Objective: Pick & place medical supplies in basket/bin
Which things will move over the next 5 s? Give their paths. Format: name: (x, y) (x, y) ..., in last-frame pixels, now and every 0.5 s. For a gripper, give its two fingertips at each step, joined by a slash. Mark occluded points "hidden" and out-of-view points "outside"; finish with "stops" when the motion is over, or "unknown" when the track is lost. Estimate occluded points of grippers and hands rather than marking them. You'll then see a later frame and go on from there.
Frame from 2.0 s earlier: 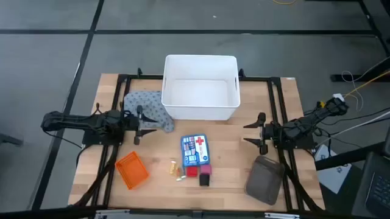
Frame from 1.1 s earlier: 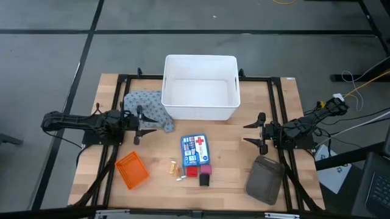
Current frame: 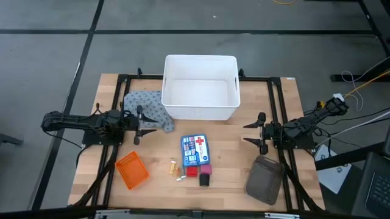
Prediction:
robot's left gripper: (157, 123)/(156, 130) (157, 121)/(157, 128) (155, 115)/(156, 122) (154, 116)/(154, 123) (154, 121)/(152, 128) (155, 118)/(153, 124) (158, 123)/(157, 129) stops
robot's right gripper: (243, 138)/(243, 128) (246, 128)/(246, 119) (244, 137)/(241, 128) (223, 148)/(223, 138) (214, 149)/(216, 139) (214, 149)/(215, 138) (216, 160)/(218, 153) (209, 173)/(211, 165) (211, 175)/(215, 167) (211, 175)/(214, 168) (208, 176)/(212, 169)

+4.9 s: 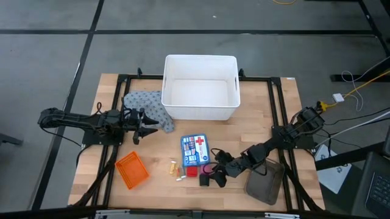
pink bandage roll: (206, 170) (206, 170) (206, 169) (204, 170) (202, 170) (203, 171) (218, 169) hidden hidden hidden hidden
robot's right gripper: (209, 176)/(212, 170) (208, 175)/(211, 169) (204, 174)/(208, 168) (204, 169)/(205, 167) (202, 169)/(202, 169) (201, 178)/(201, 177) (216, 175)/(216, 174) (249, 169)/(250, 168) (259, 176)/(260, 175) (259, 176)/(260, 175) (258, 179)/(263, 173)

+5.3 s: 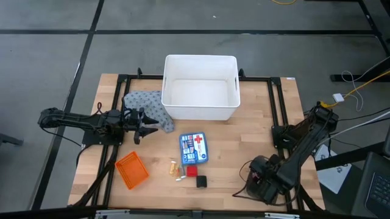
robot's right gripper: (256, 178)/(262, 171) (225, 174)/(228, 163) (203, 180)/(206, 170) (200, 183)/(203, 174) (201, 187)/(205, 178) (197, 188)/(203, 180) (197, 186)/(204, 180) (200, 185)/(207, 180) (199, 183)/(206, 178) (198, 181)/(203, 177) (195, 179)/(198, 176)

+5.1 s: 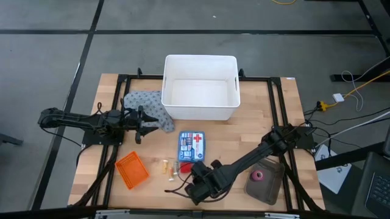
robot's right gripper: (197, 178)/(200, 175) (215, 181)/(217, 179) (215, 183)/(221, 177) (223, 186)/(229, 178) (221, 181)/(227, 174) (223, 180)/(228, 173) (224, 178)/(227, 175) (226, 171)/(227, 170) (243, 169)/(244, 168) (264, 186)/(265, 185) (260, 193)/(261, 192)

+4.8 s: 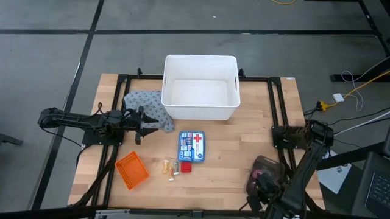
robot's right gripper: (262, 192)/(262, 191) (260, 191)/(261, 191) (258, 196)/(266, 191) (256, 193)/(264, 188) (254, 193)/(261, 188) (255, 193)/(262, 188) (256, 194)/(263, 190) (207, 183)/(211, 176) (190, 174)/(195, 169) (191, 174)/(196, 169) (189, 172)/(193, 168)

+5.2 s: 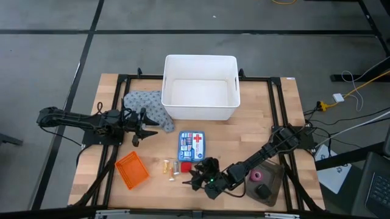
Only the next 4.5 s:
red bandage roll: (186, 167) (185, 167) (185, 167) (194, 166) (209, 163) (228, 163) (262, 173) (268, 175) stops
robot's right gripper: (190, 170)/(195, 166) (188, 168)/(193, 164) (186, 169)/(190, 165) (183, 169)/(187, 167) (186, 172)/(186, 172) (230, 164)/(230, 163) (267, 176)/(267, 176) (269, 180)/(269, 180) (267, 182)/(269, 182) (262, 184)/(272, 180)

